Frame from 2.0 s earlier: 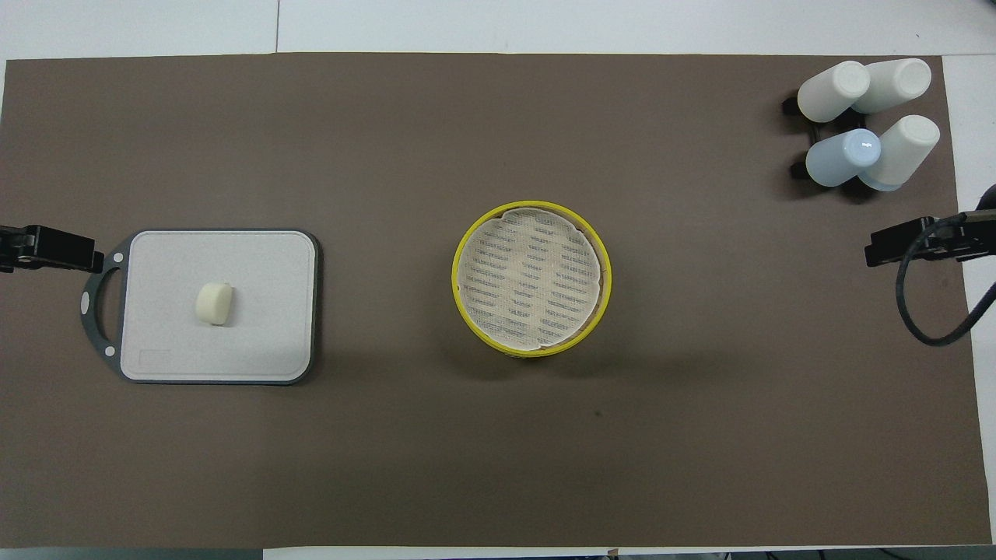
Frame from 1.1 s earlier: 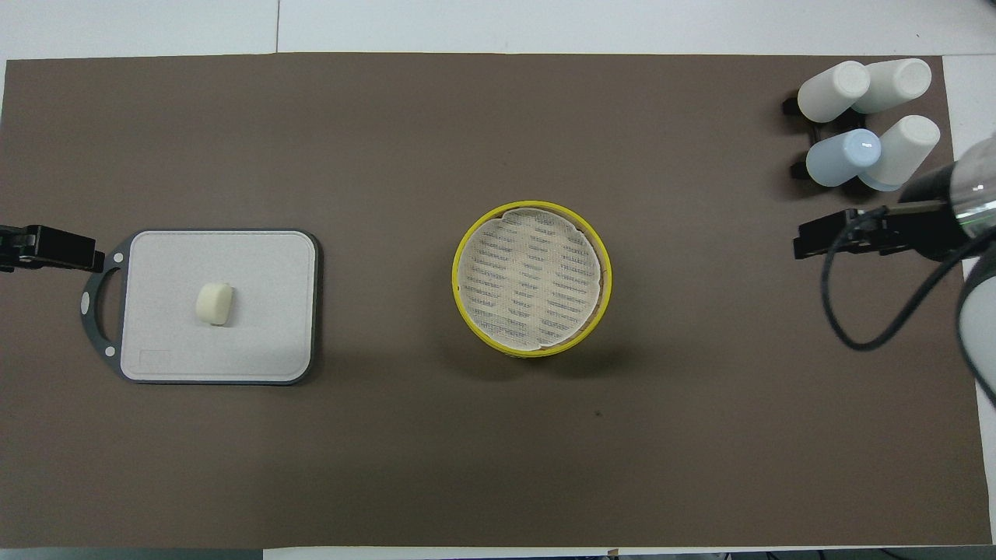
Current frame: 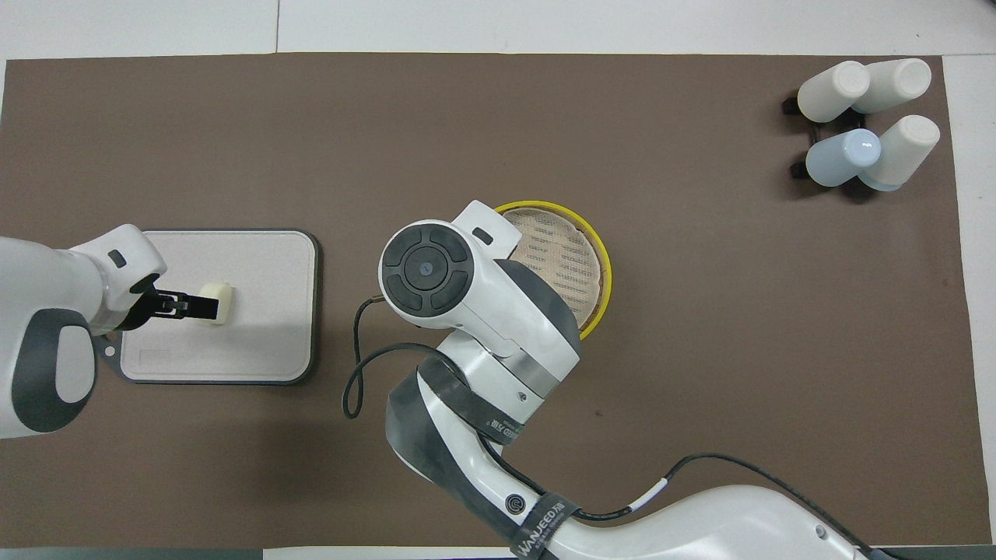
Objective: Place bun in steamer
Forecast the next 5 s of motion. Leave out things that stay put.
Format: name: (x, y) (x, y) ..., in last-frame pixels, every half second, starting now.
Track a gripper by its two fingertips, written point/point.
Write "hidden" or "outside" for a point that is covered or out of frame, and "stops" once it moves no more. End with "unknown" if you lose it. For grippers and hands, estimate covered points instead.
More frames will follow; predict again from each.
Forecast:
small white bun: (215, 303) (215, 303) (215, 303) (214, 303) (206, 276) (267, 260) (291, 254) hidden hidden (534, 299) (534, 299)
yellow-rimmed woven steamer lid: (532, 278) (532, 278) (532, 278) (532, 278) (534, 277) hidden hidden (833, 221) (828, 221) (792, 220) (710, 225)
robot's left gripper: (211, 307)/(152, 302) (234, 304)/(181, 298) (233, 304)/(197, 300) (222, 302)/(210, 301) (210, 270)/(197, 270) (234, 254)/(219, 256) (461, 264)/(448, 270) (543, 303)/(530, 307) (550, 295)/(518, 304) (488, 259)/(429, 280) (246, 244)/(170, 264)
robot's right gripper: (492, 288)/(430, 296) (482, 291)/(434, 298) (476, 289)/(442, 294) (473, 288)/(444, 293) (460, 291)/(455, 292) (582, 261)/(575, 263) (752, 256)/(746, 258) (749, 257)/(743, 259) (748, 255)/(741, 258) (727, 250)/(721, 252) (559, 261)/(553, 262)

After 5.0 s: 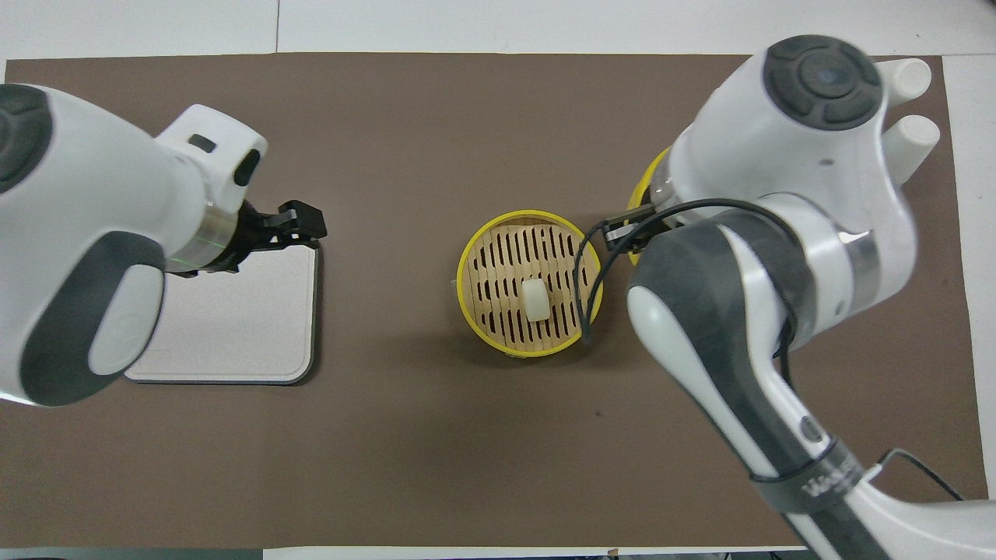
yellow-rimmed woven steamer lid: (721, 222) (545, 271) (545, 271) (534, 277) stops
robot's left gripper: (257, 243)/(182, 263) (133, 275)/(53, 283) (138, 293)/(58, 296) (141, 277)/(63, 280) (109, 268)/(24, 270) (101, 270)/(14, 272) stops
robot's right gripper: (574, 258)/(568, 259) (468, 284)/(462, 285) (464, 287)/(459, 288) (458, 291)/(453, 292) (466, 289)/(438, 294) (510, 256)/(446, 264) (724, 237)/(645, 243) (814, 273)/(729, 278) (899, 261)/(816, 263) (913, 249)/(832, 249) (938, 253)/(856, 252)

